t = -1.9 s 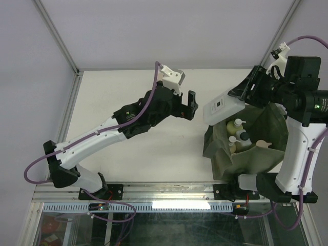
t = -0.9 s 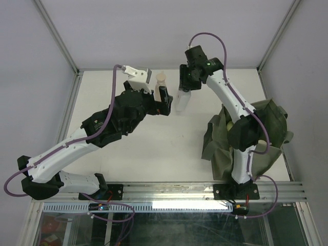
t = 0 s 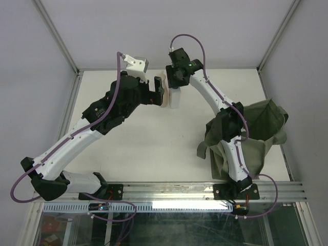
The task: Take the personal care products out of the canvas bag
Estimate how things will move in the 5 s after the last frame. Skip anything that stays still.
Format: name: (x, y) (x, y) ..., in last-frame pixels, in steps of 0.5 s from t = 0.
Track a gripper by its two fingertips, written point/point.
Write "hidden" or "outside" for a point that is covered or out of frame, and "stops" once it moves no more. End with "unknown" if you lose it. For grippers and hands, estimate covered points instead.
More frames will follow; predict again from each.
robot's left gripper: (142, 86)/(163, 90) (145, 88)/(166, 92) (185, 110)/(201, 119) (209, 123)/(223, 133) (212, 141)/(225, 151) (214, 149)/(227, 159) (216, 144)/(229, 155) (218, 148)/(230, 161) (214, 149)/(225, 162) (215, 146)/(227, 160) (217, 143)/(228, 157)
robot's right gripper: (171, 86)/(179, 85) (170, 77)/(185, 74) (220, 89)/(240, 89) (240, 138)/(250, 141) (232, 153)/(239, 156) (244, 131)/(254, 136) (241, 151)/(245, 154) (234, 154)/(238, 156) (238, 129)/(246, 132) (236, 121)/(246, 124) (233, 119)/(245, 123)

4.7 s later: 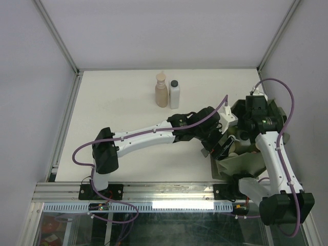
robot's left gripper: (216, 145)/(227, 159) (217, 142)/(228, 156) (217, 142)/(228, 155) (216, 142)/(227, 156) (213, 138)/(225, 151) (212, 138)/(223, 151) (219, 141)/(228, 155) (220, 143)/(228, 156) stops
robot's right gripper: (235, 122)/(246, 126) (232, 120)/(244, 124) (233, 121)/(241, 125) (235, 120)/(243, 124) (237, 116)/(245, 119) (233, 120)/(239, 123) (231, 118)/(237, 120) (229, 121)/(239, 124) (229, 122)/(236, 124) stops

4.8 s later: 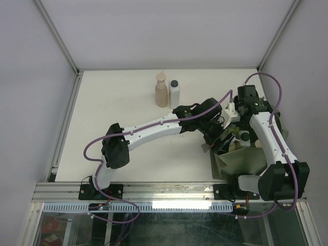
yellow-green pump bottle: (233, 129) (233, 129) (235, 126) (237, 123) (237, 119) (235, 116) (233, 117) (233, 116) (234, 115) (234, 113) (217, 103)
robot's left gripper: (219, 144)/(227, 157) (218, 144)/(227, 157) (212, 139)/(223, 152) (206, 127)/(220, 139) (203, 126)/(218, 137) (202, 125)/(217, 136) (206, 110)/(221, 122) (226, 105)/(238, 123) (235, 108)/(244, 124) (235, 108)/(243, 123) (225, 98)/(236, 112)
robot's right gripper: (229, 122)/(236, 124) (232, 123)/(237, 124) (236, 118)/(241, 120) (243, 114)/(249, 117) (244, 109)/(250, 111) (241, 104)/(247, 105) (239, 104)/(246, 105) (238, 104)/(245, 105) (237, 103)/(244, 104) (235, 100)/(250, 102) (239, 83)/(261, 88)

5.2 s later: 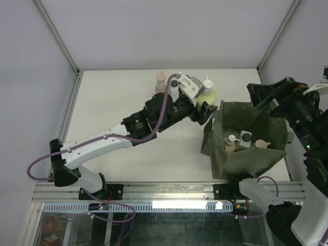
yellow-green pump bottle: (206, 97) (144, 101) (140, 100) (147, 98) (150, 100) stops
robot's left gripper: (204, 91)/(217, 105) (135, 99)/(150, 103) (135, 96)/(147, 99) (146, 92)/(157, 97) (147, 95)/(158, 100) (139, 93)/(154, 99) (158, 103)/(169, 109) (206, 117)/(218, 126) (214, 128)/(225, 142) (216, 135)/(221, 142) (213, 140)/(218, 149)
robot's right gripper: (249, 83)/(271, 87) (237, 79)/(258, 83) (228, 85)/(249, 89) (230, 89)/(251, 93) (230, 93)/(252, 96) (227, 105)/(248, 109) (231, 123)/(250, 130) (232, 143)/(241, 149) (222, 156)/(228, 161) (234, 144)/(243, 150) (228, 138)/(240, 147)

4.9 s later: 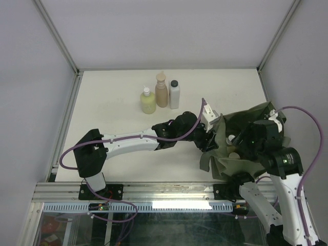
beige bottle with white pump: (230, 145) (230, 145) (230, 145) (232, 142) (233, 137) (237, 131) (238, 127) (240, 127) (240, 126) (240, 126) (237, 126)
robot's left gripper: (213, 139)/(218, 147) (212, 140)/(217, 149) (212, 140)/(218, 150) (212, 133)/(222, 150) (211, 124)/(222, 141) (221, 114)/(231, 133) (232, 112)/(239, 133) (241, 113)/(248, 134) (246, 113)/(251, 130) (246, 113)/(251, 130) (242, 114)/(248, 131)
robot's right gripper: (234, 140)/(244, 147) (224, 136)/(235, 146) (226, 138)/(233, 144) (230, 134)/(238, 138) (234, 127)/(243, 130) (236, 120)/(246, 123) (239, 114)/(248, 117) (240, 114)/(249, 116) (240, 113)/(249, 115) (240, 113)/(249, 115) (237, 114)/(246, 115)

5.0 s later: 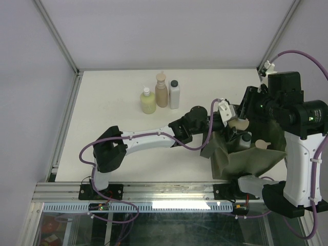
beige bottle with white pump: (237, 126) (237, 125) (234, 122) (230, 106) (214, 89) (147, 105) (127, 106) (130, 104) stops
robot's left gripper: (241, 114)/(247, 131) (239, 113)/(246, 129) (233, 116)/(242, 131) (231, 99)/(244, 112) (202, 80)/(219, 89) (137, 103)/(153, 105) (121, 101)/(135, 100) (125, 100)/(138, 100) (126, 102)/(139, 102) (120, 100)/(136, 97) (140, 110)/(154, 108)
robot's right gripper: (236, 114)/(245, 115) (234, 100)/(256, 105) (254, 85)/(276, 93) (252, 84)/(273, 92) (249, 82)/(270, 90) (243, 86)/(264, 94) (239, 90)/(259, 98) (235, 93)/(255, 103) (230, 92)/(250, 100) (229, 94)/(249, 101) (226, 110)/(245, 116)

